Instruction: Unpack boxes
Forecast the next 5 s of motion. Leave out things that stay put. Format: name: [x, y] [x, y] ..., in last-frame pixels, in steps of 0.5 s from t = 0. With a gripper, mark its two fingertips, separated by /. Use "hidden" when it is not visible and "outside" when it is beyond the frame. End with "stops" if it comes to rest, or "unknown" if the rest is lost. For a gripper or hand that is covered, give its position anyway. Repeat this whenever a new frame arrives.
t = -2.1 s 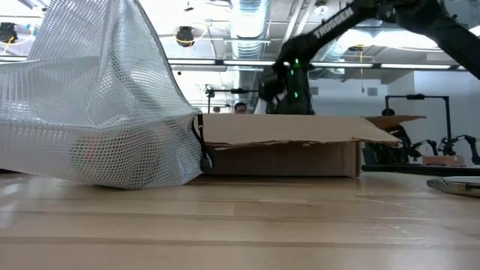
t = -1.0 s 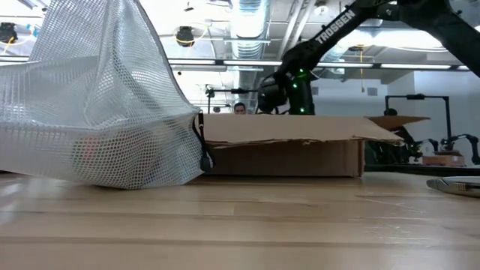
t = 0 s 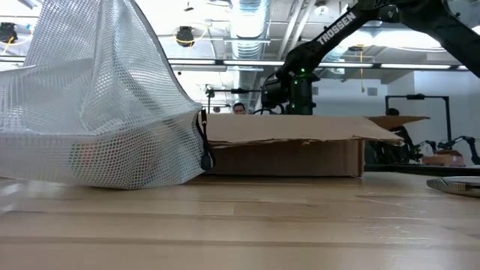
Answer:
translucent mesh zipper bag: [91, 106] [91, 106] [91, 106] [90, 106] [86, 104] [76, 97] [83, 102] [84, 104] [74, 101] [78, 108] [94, 107]
lavender packet: hidden hidden hidden [192, 56] [150, 41] [139, 7] [135, 11] [140, 55] [137, 54] [136, 50] [131, 38]
round multicolored item: [114, 155] [114, 155] [114, 155] [114, 155] [104, 154] [64, 149] [81, 155] [113, 153] [99, 152] [95, 158] [110, 158]
right gripper: [299, 160]/[304, 163] [261, 122]/[265, 125] [222, 84]/[227, 88] [180, 53]/[184, 57] [132, 41]/[136, 46] [122, 8]/[126, 13] [121, 14]/[124, 19] [123, 55]/[126, 61] [119, 54]/[122, 59] [121, 50]/[125, 56] [120, 40]/[124, 48]

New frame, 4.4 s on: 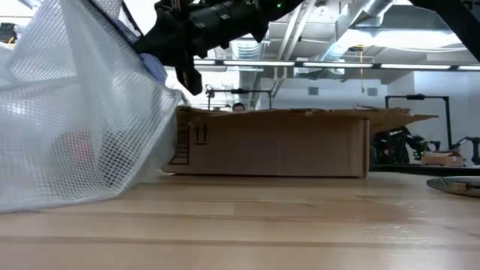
translucent mesh zipper bag: [75, 109] [91, 107] [107, 106] [119, 105] [112, 105] [100, 106] [99, 107] [107, 113] stops
lavender packet: [137, 52] [132, 40] [127, 28] [124, 42] [124, 120] hidden hidden hidden hidden hidden hidden
round multicolored item: [91, 158] [107, 158] [123, 158] [133, 157] [126, 154] [121, 154] [116, 154] [111, 154] stops
left gripper: outside outside outside outside outside [91, 5]/[96, 6] [110, 15]/[115, 15] [123, 20]/[129, 20] stops
right gripper: [121, 52]/[125, 57] [120, 42]/[124, 50] [119, 32]/[123, 43] [118, 21]/[124, 41] [138, 21]/[149, 63] [193, 57]/[202, 82] [227, 108]/[235, 117] [226, 128]/[234, 137] [232, 144]/[242, 154] [229, 145]/[240, 153] [227, 146]/[239, 153]

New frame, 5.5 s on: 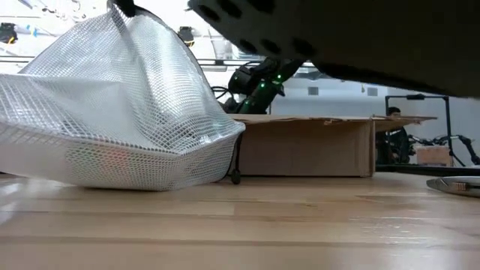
open cardboard box: [274, 146] [272, 146] [271, 146] [271, 146] [271, 145] [271, 144] [275, 138] [278, 132] [280, 135] [280, 140] [281, 145]
right gripper: [219, 140]/[229, 150] [223, 143]/[233, 152] [229, 145]/[239, 154] [233, 147]/[243, 154] [241, 150]/[249, 156] [249, 153]/[256, 158] [255, 155]/[261, 159] [262, 157]/[266, 160] [254, 139]/[258, 142] [243, 116]/[247, 120] [232, 92]/[236, 97]

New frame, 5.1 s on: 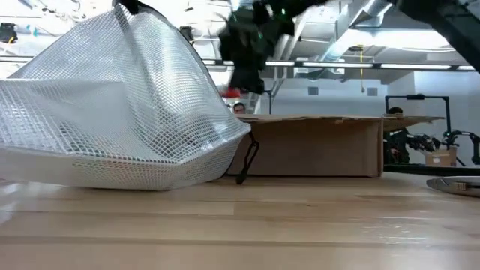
small red packet: [227, 93] [167, 58] [125, 92] [156, 142] [185, 173] stops
right gripper: [230, 88]/[234, 92] [168, 55]/[171, 60] [139, 34]/[149, 57] [195, 77]/[206, 92] [253, 126]/[266, 132] [274, 150]/[289, 154] [276, 155]/[290, 159] [282, 157]/[292, 161] [289, 160]/[294, 163] [271, 134]/[275, 138] [219, 79]/[223, 84]

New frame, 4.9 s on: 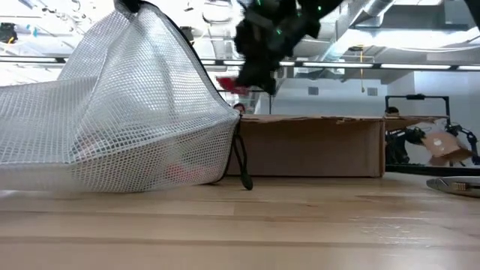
small crimson packet: [233, 86] [156, 69] [144, 96] [172, 154] stops
left gripper: [131, 12]/[137, 12] [131, 11]/[137, 11] [122, 9]/[128, 8] [127, 12]/[133, 12] [127, 12]/[133, 12] [129, 13]/[135, 13] [130, 14]/[136, 14] stops
right gripper: [235, 83]/[239, 87] [158, 66]/[162, 71] [134, 50]/[140, 63] [164, 52]/[172, 70] [214, 88]/[221, 98] [212, 125]/[222, 135] [198, 130]/[209, 141] [196, 133]/[207, 143] [201, 136]/[212, 145] [208, 138]/[219, 147] [215, 141]/[227, 149]

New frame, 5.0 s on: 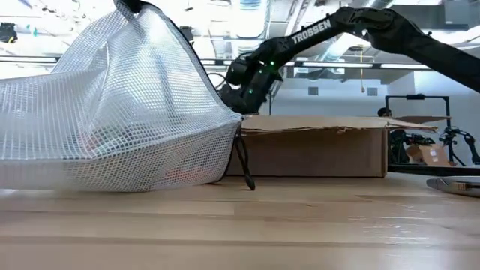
right gripper: [215, 141]/[227, 149] [231, 147]/[244, 153] [247, 154]/[262, 157] [249, 154]/[263, 157] [250, 153]/[264, 157] [250, 150]/[263, 154] [248, 147]/[260, 152] [245, 146]/[257, 150] [245, 146]/[257, 151] [243, 143]/[254, 148] [230, 131]/[240, 135]

